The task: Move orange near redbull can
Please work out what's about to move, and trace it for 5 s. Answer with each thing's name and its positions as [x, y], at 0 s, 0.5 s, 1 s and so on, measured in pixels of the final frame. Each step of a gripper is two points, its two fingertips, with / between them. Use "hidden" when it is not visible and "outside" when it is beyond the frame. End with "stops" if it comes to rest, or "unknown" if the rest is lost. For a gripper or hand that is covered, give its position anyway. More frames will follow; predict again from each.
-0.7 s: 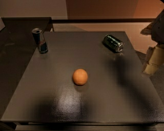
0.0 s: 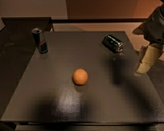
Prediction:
orange: [80, 77] [80, 77] [80, 77] [80, 77] [80, 77] [80, 77] [80, 77] [80, 77] [79, 68] [76, 58] [71, 48]
robot gripper with beige fingers: [138, 74]/[133, 32] [124, 77]/[117, 36] [110, 82]/[103, 39] [98, 87]/[90, 44] [92, 91]/[84, 50] [87, 92]/[81, 56] [84, 89]/[80, 64] [81, 85]/[79, 69] [80, 77]/[78, 61] [76, 66]/[76, 51] [70, 56]/[73, 41]

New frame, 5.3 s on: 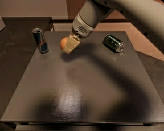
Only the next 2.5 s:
orange: [67, 45] [61, 43] [57, 44] [54, 47] [53, 49] [54, 50]
robot gripper with beige fingers: [66, 52]/[69, 39] [60, 50]/[62, 37] [55, 51]/[58, 38] [52, 53]/[55, 41] [51, 56]/[54, 43] [52, 56]/[55, 44]

